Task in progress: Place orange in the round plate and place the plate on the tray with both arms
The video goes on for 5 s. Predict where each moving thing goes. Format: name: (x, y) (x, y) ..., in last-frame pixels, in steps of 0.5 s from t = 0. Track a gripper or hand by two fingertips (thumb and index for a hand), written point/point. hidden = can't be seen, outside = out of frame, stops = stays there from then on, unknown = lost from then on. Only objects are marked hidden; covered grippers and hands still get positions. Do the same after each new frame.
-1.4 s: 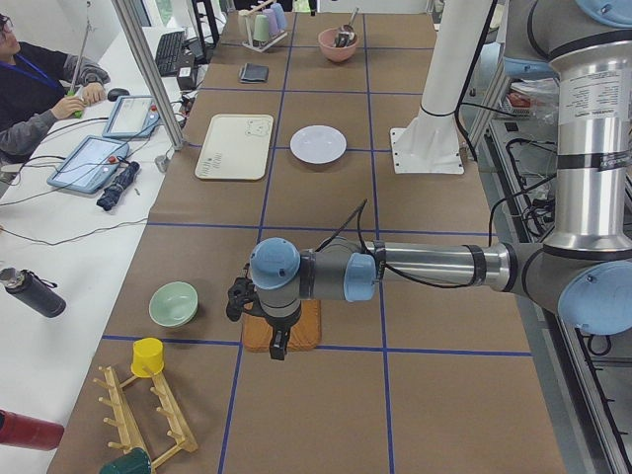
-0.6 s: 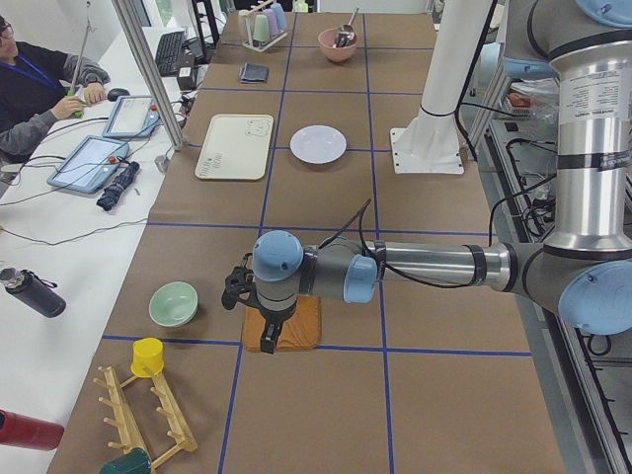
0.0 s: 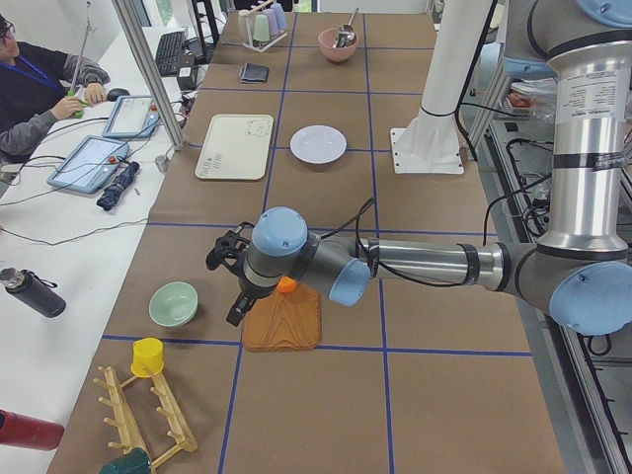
orange: (285, 280) (285, 280) (285, 280) (285, 280) (285, 280) (285, 280) (285, 280) (285, 255) (288, 213) (300, 156) (309, 146)
hand on the right: (85, 99)/(92, 104) (88, 99)/(98, 103) (91, 100)/(104, 102) (93, 101)/(108, 101) (89, 99)/(99, 102) (87, 99)/(94, 103) stops
robot's left gripper: (238, 320)/(259, 290) (220, 299)/(242, 270) (238, 276)/(254, 249) (255, 284)/(265, 257) (266, 284)/(277, 259) (276, 286)/(287, 263) (280, 293)/(290, 271) (281, 281)/(290, 263) (277, 222)/(283, 205) (297, 163)/(298, 150) (314, 152)/(313, 141)
robot's right gripper: (298, 6)/outside (293, 6)/outside (290, 34)/(290, 27) (295, 46)/(296, 40) (295, 50)/(297, 43) (295, 50)/(296, 43) (295, 51)/(296, 44) (295, 53)/(296, 45) (295, 53)/(297, 46) (292, 55)/(298, 51) (293, 60)/(299, 57)

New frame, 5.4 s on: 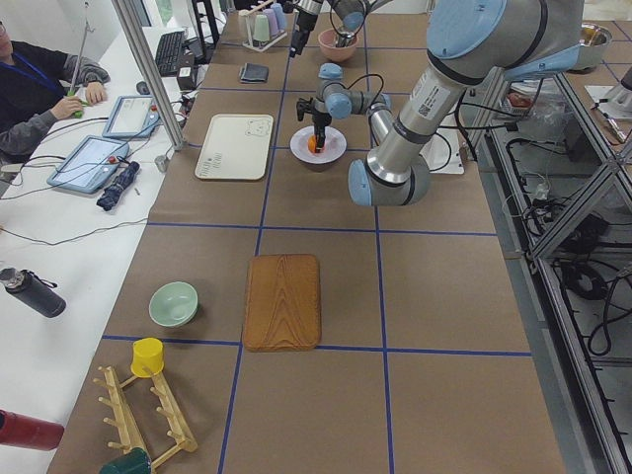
orange: (316, 144) (316, 144) (316, 144) (316, 144) (316, 144) (316, 144) (316, 144) (316, 144) (316, 144) (309, 143) (301, 142)
robot's left gripper: (317, 154)/(316, 143) (317, 148)/(316, 134) (296, 152)/(299, 136) (258, 188)/(269, 171) (231, 258)/(249, 237) (229, 334)/(247, 302) (234, 351)/(252, 317) (237, 354)/(254, 319) (238, 355)/(255, 320) (243, 359)/(259, 323) (254, 363)/(268, 326)
robot's right gripper: (293, 60)/(299, 57) (294, 61)/(299, 58) (296, 67)/(303, 67) (305, 82)/(314, 85) (324, 97)/(333, 102) (336, 114)/(346, 119) (338, 127)/(347, 131) (338, 136)/(345, 139) (334, 140)/(340, 142) (329, 135)/(331, 137) (324, 126)/(325, 127)

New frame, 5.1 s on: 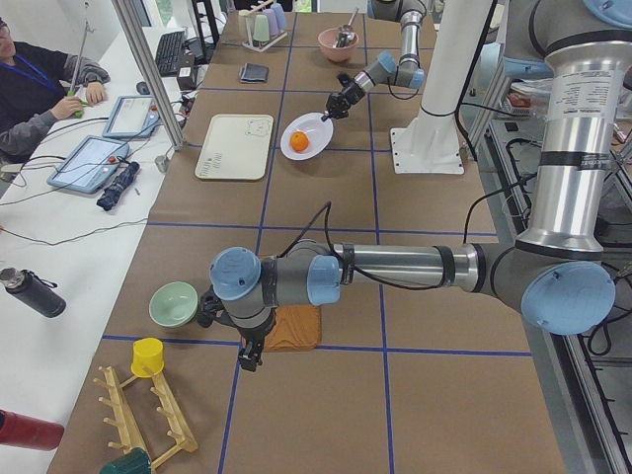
orange: (299, 142) (272, 139) (244, 137) (220, 135) (222, 137) stops
white round plate: (307, 136) (279, 135) (251, 133) (227, 132) (228, 136) stops
robot's left gripper: (258, 362)/(271, 325) (273, 357)/(284, 319) (275, 355)/(285, 318) (274, 354)/(284, 317) (273, 353)/(284, 316) (273, 353)/(284, 315) (274, 353)/(284, 316) (275, 355)/(286, 317) stops
robot's right gripper: (322, 123)/(322, 124) (303, 107)/(304, 108) (268, 114)/(268, 115) (246, 126)/(246, 126) (246, 129)/(250, 133) (263, 127)/(275, 130) (274, 113)/(281, 103) (277, 68)/(276, 55) (285, 22)/(281, 11) (307, 11)/(305, 3) (316, 13)/(314, 4)

